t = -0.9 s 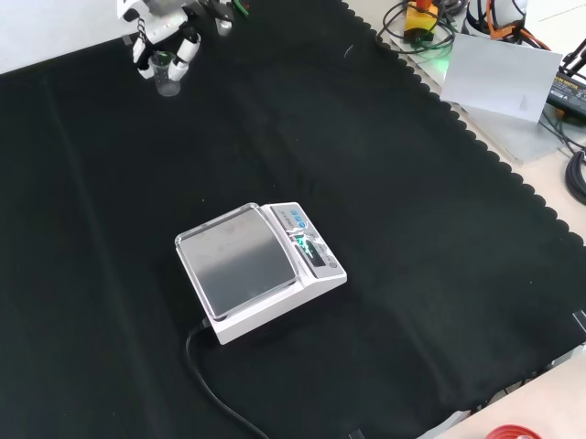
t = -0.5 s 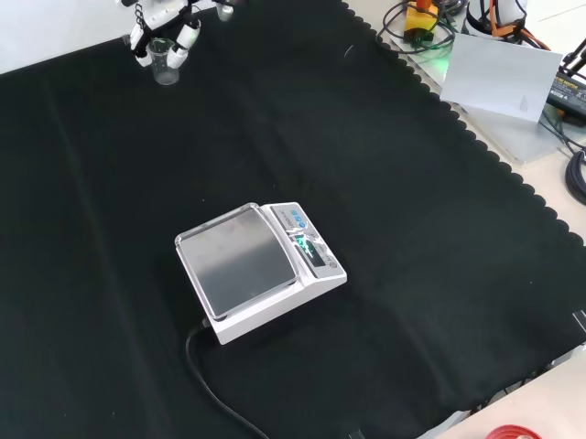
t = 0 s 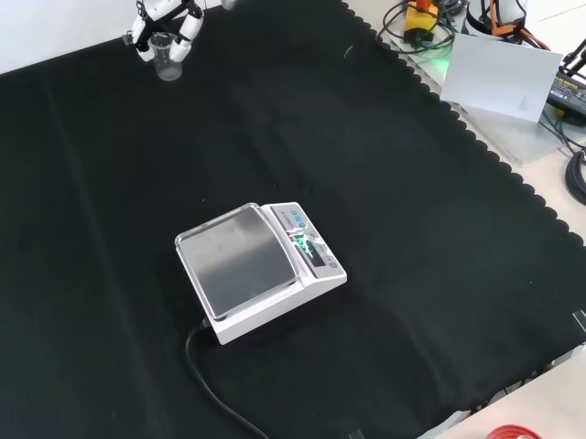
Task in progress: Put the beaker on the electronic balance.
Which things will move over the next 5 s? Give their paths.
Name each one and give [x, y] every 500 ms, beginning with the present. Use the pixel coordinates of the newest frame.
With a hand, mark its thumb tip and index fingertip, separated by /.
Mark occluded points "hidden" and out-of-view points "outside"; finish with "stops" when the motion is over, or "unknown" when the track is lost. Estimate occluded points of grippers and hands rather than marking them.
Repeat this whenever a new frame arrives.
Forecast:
clear glass beaker: [166, 57] [169, 67] [181, 92] [193, 114] [209, 139] [232, 174] [251, 210] [255, 233] [242, 237] [237, 236] [236, 239]
white five-fingered robot hand: [175, 58]/[150, 57] [181, 66]/[154, 68] [194, 89]/[166, 95] [210, 110]/[180, 119] [227, 134]/[197, 146] [251, 169]/[222, 185] [271, 204]/[243, 225] [275, 227]/[247, 250] [261, 231]/[232, 253] stops

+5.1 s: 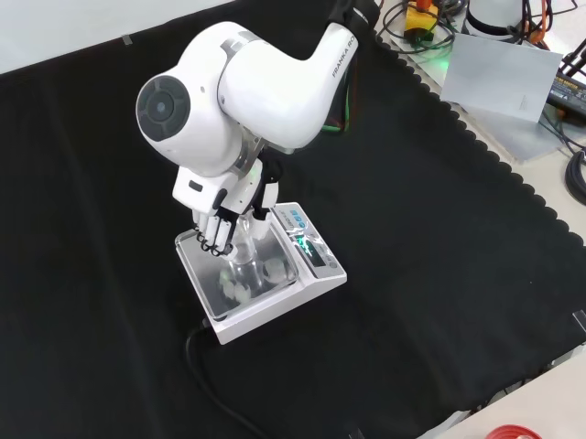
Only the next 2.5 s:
white five-fingered robot hand: [258, 233]/[230, 255] [269, 230]/[221, 260] [280, 226]/[212, 264] [275, 205]/[204, 235] [273, 152]/[220, 168] [268, 103]/[244, 110]

